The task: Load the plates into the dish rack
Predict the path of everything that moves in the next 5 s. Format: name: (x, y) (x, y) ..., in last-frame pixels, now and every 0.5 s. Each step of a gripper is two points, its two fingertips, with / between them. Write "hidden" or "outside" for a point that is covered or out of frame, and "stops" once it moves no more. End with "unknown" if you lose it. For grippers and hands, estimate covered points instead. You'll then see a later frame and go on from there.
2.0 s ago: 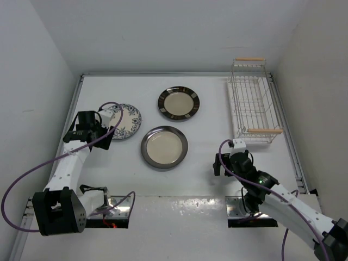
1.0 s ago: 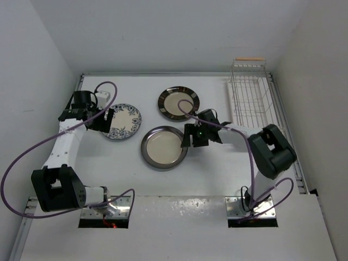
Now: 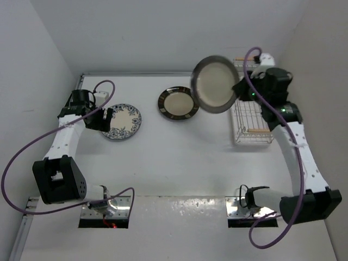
grey-rimmed cream plate: (215, 84) (269, 93) (265, 108) (265, 110) (269, 109) stops
dark striped-rim plate: (178, 103) (178, 103) (178, 103) (178, 103) (178, 103) (178, 103) (178, 103) (175, 100) (196, 93) (244, 84) (263, 95)
robot's left gripper: (93, 125)/(109, 128) (95, 123)/(110, 126) (96, 125)/(111, 128) (96, 125)/(111, 128) (95, 122)/(111, 126) (94, 117)/(110, 121) (94, 117)/(109, 121) (94, 117)/(110, 121) (94, 117)/(110, 121) (94, 119)/(110, 123) (95, 120)/(110, 124)
robot's right gripper: (233, 87)/(234, 87) (287, 85)/(287, 85) (279, 101)/(280, 101) (279, 101)/(281, 101) (267, 80)/(288, 80) (193, 100)/(205, 101) (192, 107)/(199, 111) (192, 105)/(192, 105) (207, 85)/(207, 85) (264, 71)/(264, 71) (283, 79)/(283, 79)

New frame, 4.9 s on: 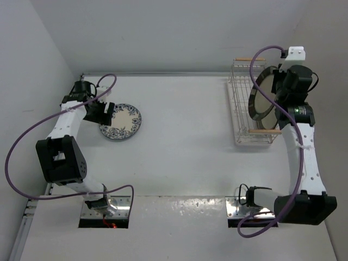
dark striped-rim plate: (264, 93) (262, 105) (257, 108) stops
blue floral plate: (120, 121) (120, 121) (120, 121) (120, 121) (119, 122) (130, 129) (150, 131) (157, 129) (189, 88) (214, 93) (237, 104)
robot's left gripper: (95, 120)/(110, 124) (95, 120)/(110, 124) (95, 120)/(110, 124) (95, 122)/(111, 126) (93, 130)/(105, 130) (116, 127)/(116, 127) (137, 116)/(137, 116) (140, 116)/(142, 118) (109, 101)/(125, 107) (101, 100)/(119, 105) (103, 102)/(120, 107)
robot's right gripper: (282, 77)/(282, 77) (274, 88)/(274, 88) (269, 93)/(269, 93) (260, 95)/(273, 90) (249, 88)/(269, 83) (233, 92)/(253, 86) (176, 126)/(186, 119) (165, 126)/(165, 126) (202, 85)/(203, 85) (265, 68)/(265, 68) (257, 102)/(257, 102)

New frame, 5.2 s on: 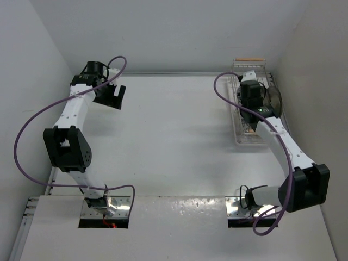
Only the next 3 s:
robot's left gripper: (103, 102)/(120, 108) (103, 104)/(120, 109) (103, 104)/(120, 109) (102, 104)/(119, 109) (98, 115)/(116, 120) stops
robot's right gripper: (256, 103)/(257, 103) (255, 103)/(259, 102) (249, 99)/(265, 99) (220, 97)/(240, 88) (197, 162)/(210, 155) (196, 170)/(211, 165) (196, 166)/(212, 162)

